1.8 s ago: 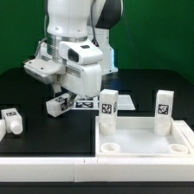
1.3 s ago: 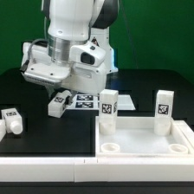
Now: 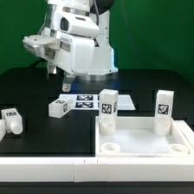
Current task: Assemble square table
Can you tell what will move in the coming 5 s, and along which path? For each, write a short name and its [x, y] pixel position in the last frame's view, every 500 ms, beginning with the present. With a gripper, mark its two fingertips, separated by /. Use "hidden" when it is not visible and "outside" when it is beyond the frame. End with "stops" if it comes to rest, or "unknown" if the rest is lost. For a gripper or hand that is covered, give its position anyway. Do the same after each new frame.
gripper: [63, 90]/[51, 82] [55, 99]/[54, 91] [55, 99]/[54, 91] [53, 98]/[58, 91] [50, 97]/[57, 92] [40, 96]/[65, 92] [36, 101]/[67, 101] [41, 102]/[70, 104] [46, 95]/[72, 98] [46, 100]/[71, 104] [46, 102]/[71, 105]

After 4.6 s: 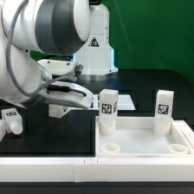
white table leg: [60, 107] [61, 107] [61, 107] [60, 99] [59, 88] [68, 80] [96, 79] [135, 85] [162, 92] [172, 101] [180, 109]
gripper: [46, 101]/[71, 104] [47, 103]/[71, 106] [52, 104]/[68, 107] [55, 100]/[65, 102] [53, 82]/[66, 82] [58, 73]/[74, 71] [66, 70]/[83, 70] [149, 78]/[167, 76] [149, 80]/[167, 78] [160, 94]/[178, 93] [175, 95]/[192, 94]

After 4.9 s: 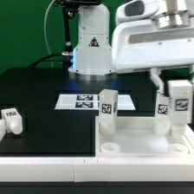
white table leg: [180, 108] [180, 114] [180, 120] [180, 125] [181, 126] [181, 126] [181, 126] [181, 126] [179, 127] [178, 127] [180, 128]
gripper: [171, 95]/[190, 94] [174, 104]/[192, 103] [171, 109]/[189, 109] [170, 116]/[186, 115] [171, 116]/[188, 116] [162, 117]/outside [168, 115]/outside [160, 115]/outside [171, 115]/[189, 116] [172, 115]/[188, 119] [178, 115]/[188, 122]

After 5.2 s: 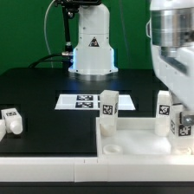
gripper: [180, 116]/[186, 122] [177, 115]/[189, 126] [171, 115]/outside [167, 118]/outside [176, 118]/outside [181, 117]/[188, 123] [175, 115]/outside [163, 117]/outside [164, 118]/outside [171, 117]/[190, 119] [172, 116]/[181, 120]

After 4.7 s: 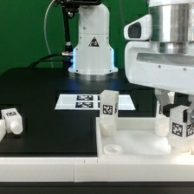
white table leg: [182, 129] [183, 130] [183, 130] [183, 130] [183, 130] [183, 130] [183, 130] [184, 131] [184, 131] [187, 131] [183, 131]
gripper: [172, 116]/[189, 120] [174, 115]/[180, 120] [168, 115]/outside [163, 120]/outside [173, 120]/outside [178, 119]/[192, 122] [184, 119]/[191, 124] [176, 117]/outside [170, 120]/outside [180, 122]/outside [181, 122]/outside

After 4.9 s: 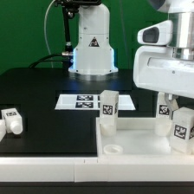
gripper: [180, 121]/outside [182, 123]/[192, 128] [165, 122]/outside [165, 124]/outside [175, 123]/outside [175, 122]/[192, 125] [176, 121]/[186, 126] [178, 120]/[182, 127] [171, 118]/outside [169, 123]/outside [176, 124]/outside

